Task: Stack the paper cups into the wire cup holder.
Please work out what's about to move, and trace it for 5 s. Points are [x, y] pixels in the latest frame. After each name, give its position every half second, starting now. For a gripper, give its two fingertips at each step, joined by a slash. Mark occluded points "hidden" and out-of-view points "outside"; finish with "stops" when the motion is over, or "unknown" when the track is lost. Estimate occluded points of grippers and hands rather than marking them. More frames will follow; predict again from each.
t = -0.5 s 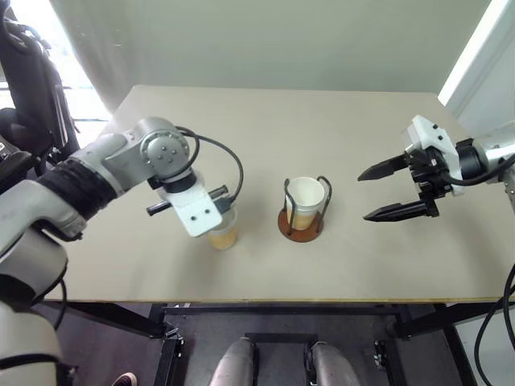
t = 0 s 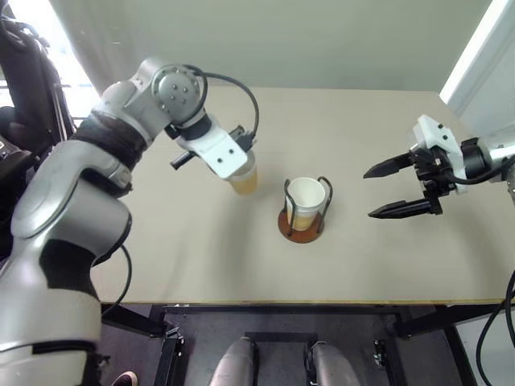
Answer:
white and yellow paper cup: [241, 170] [266, 158] [290, 145] [307, 142] [314, 157] [306, 164] [301, 168] [302, 185] [304, 195] [304, 195] [300, 195]
left gripper: [229, 177]/[234, 171] [252, 167]/[258, 161] [276, 157]/[282, 151] [293, 155]/[299, 149] [299, 169]/[304, 162] [291, 175]/[296, 168] [286, 177]/[293, 171] [278, 187]/[296, 171] [270, 196]/[301, 170] [282, 183]/[311, 149] [269, 104]/[262, 71]
right gripper: [363, 177]/[368, 215] [370, 178]/[375, 216] [377, 180]/[381, 217] [386, 179]/[391, 216] [389, 175]/[394, 212] [389, 176]/[394, 213] [387, 177]/[393, 214] [388, 154]/[391, 191] [395, 137]/[396, 172] [401, 140]/[403, 177] [407, 148]/[403, 181]

